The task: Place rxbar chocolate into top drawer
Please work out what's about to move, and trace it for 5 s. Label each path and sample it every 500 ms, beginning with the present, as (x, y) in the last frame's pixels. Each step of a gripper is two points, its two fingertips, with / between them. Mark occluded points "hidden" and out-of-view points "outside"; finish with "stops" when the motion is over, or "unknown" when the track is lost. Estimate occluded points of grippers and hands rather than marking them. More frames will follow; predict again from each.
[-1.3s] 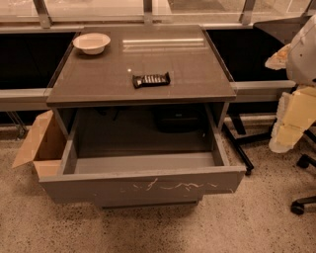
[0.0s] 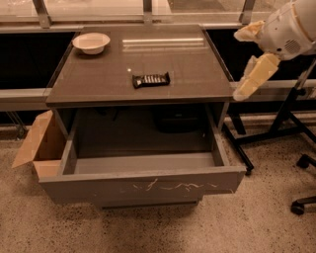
black rxbar chocolate bar: (151, 80) (151, 80) (151, 80) (151, 80) (151, 80) (151, 80) (151, 80) (151, 80) (151, 80) (149, 83) (143, 84)
robot gripper: (238, 97)/(236, 36) (224, 94)/(224, 38) (210, 92)/(212, 40) (194, 90)/(200, 42) (174, 87)/(184, 44) (159, 87)/(169, 48) (151, 90)/(161, 53) (149, 93)/(158, 58) (146, 93)/(154, 64) (144, 88)/(148, 73) (137, 86)/(139, 75)

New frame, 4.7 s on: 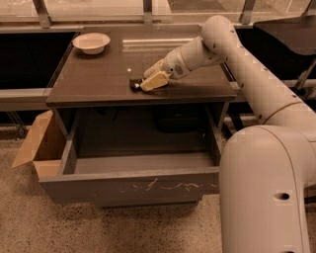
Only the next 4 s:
black rxbar chocolate bar: (149, 84) (140, 84) (138, 85) (131, 98) (118, 119) (119, 140) (124, 149) (124, 150) (124, 152)
robot gripper: (143, 87)/(146, 76) (134, 86)/(136, 74) (132, 86)/(134, 74) (125, 99)/(127, 86) (111, 119)/(114, 107) (111, 141)/(115, 129) (116, 150)/(119, 139) (116, 149)/(120, 138) (116, 148)/(122, 135)

